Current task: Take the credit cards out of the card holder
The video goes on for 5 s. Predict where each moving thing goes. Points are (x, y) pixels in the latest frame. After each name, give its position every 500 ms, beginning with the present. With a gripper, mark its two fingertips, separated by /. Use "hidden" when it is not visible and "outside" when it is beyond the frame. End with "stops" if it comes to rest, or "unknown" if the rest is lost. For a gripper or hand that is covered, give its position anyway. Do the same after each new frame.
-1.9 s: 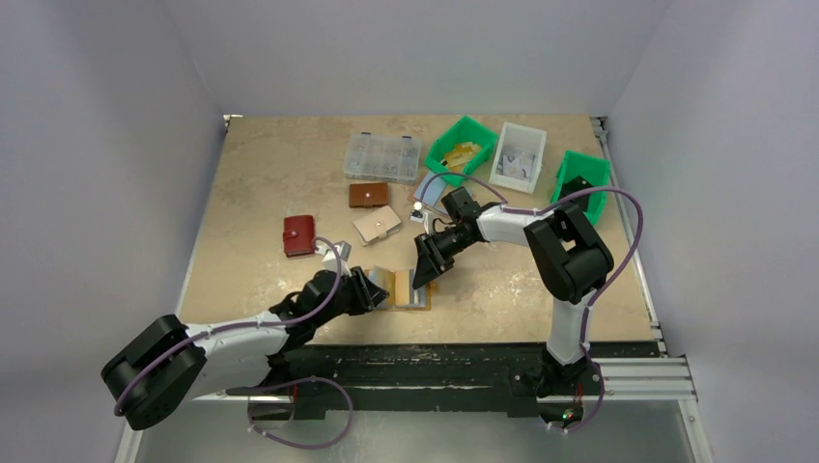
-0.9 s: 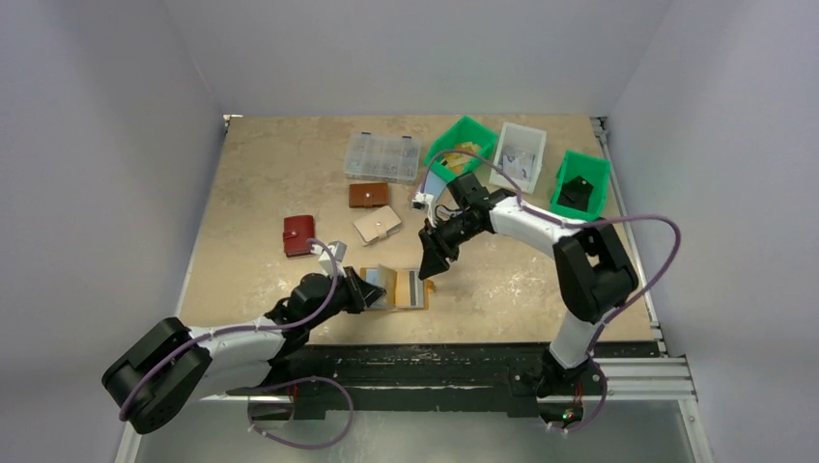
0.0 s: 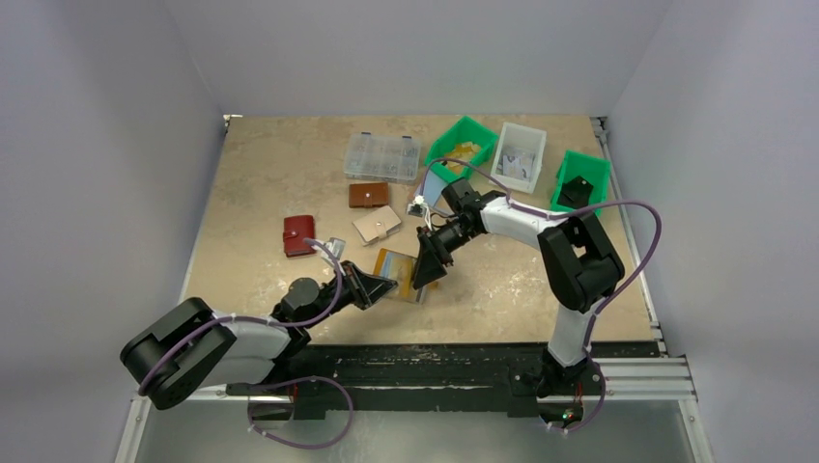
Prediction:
tan card holder with blue sleeves: (401, 276) (402, 274) (408, 277) (407, 278) (407, 278) (399, 275) (384, 281) (376, 289) stops
gold credit card: (406, 278) (408, 275) (412, 277) (411, 279) (410, 280) (409, 281) (413, 283) (425, 273) (449, 237) (465, 193) (472, 152)
robot's left gripper: (396, 282)/(396, 282) (400, 281)/(400, 281) (403, 286)/(403, 286) (401, 282)/(403, 283) (397, 279)/(397, 280) (394, 278)/(395, 278) (383, 269)/(383, 269) (357, 288)/(360, 287) (339, 284)/(364, 276) (344, 262)/(373, 259) (345, 219)/(380, 227)
robot's right gripper: (414, 287)/(413, 281) (415, 280)/(414, 277) (415, 278)/(415, 278) (415, 278)/(415, 278) (416, 279)/(416, 279) (417, 279)/(417, 279) (422, 283)/(422, 283) (428, 279)/(428, 279) (455, 241)/(455, 241) (474, 191)/(474, 191) (484, 156)/(484, 156)

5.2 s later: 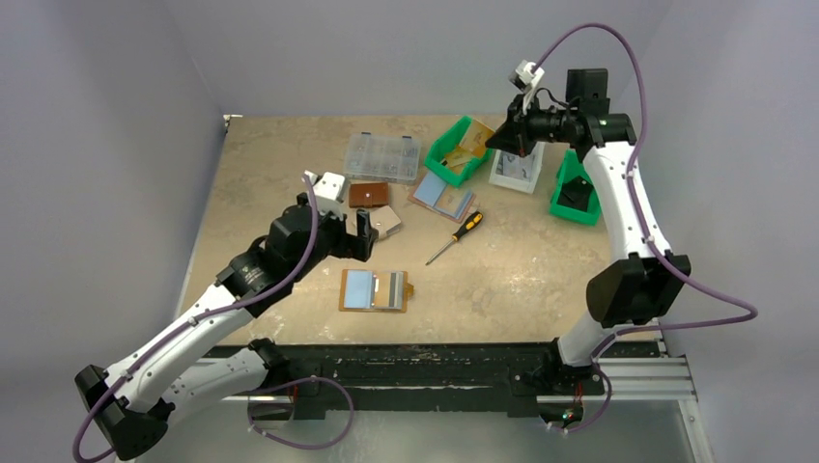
gold credit card: (476, 138) (477, 127) (474, 121) (471, 121) (464, 130) (459, 134) (458, 152) stops
robot's right gripper: (487, 142)/(487, 142) (488, 130)/(488, 130) (481, 130)/(481, 130) (480, 121)/(480, 121) (466, 133)/(466, 133) (463, 133)/(463, 133) (462, 143)/(468, 141) (474, 134)/(488, 131) (482, 150)/(500, 140) (517, 177)/(545, 156) (522, 201)/(553, 182)

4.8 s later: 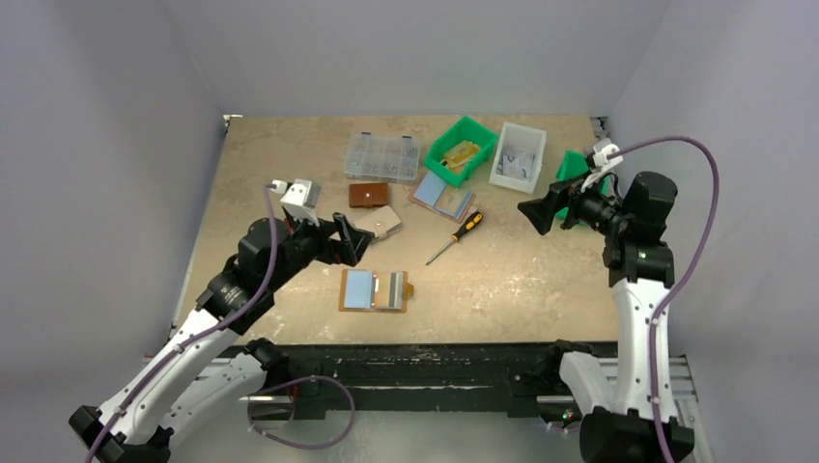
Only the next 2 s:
robot's left gripper: (341, 226)/(373, 233) (342, 232)/(370, 235) (349, 248)/(372, 249) (351, 252)/(373, 252) (354, 253)/(378, 255)

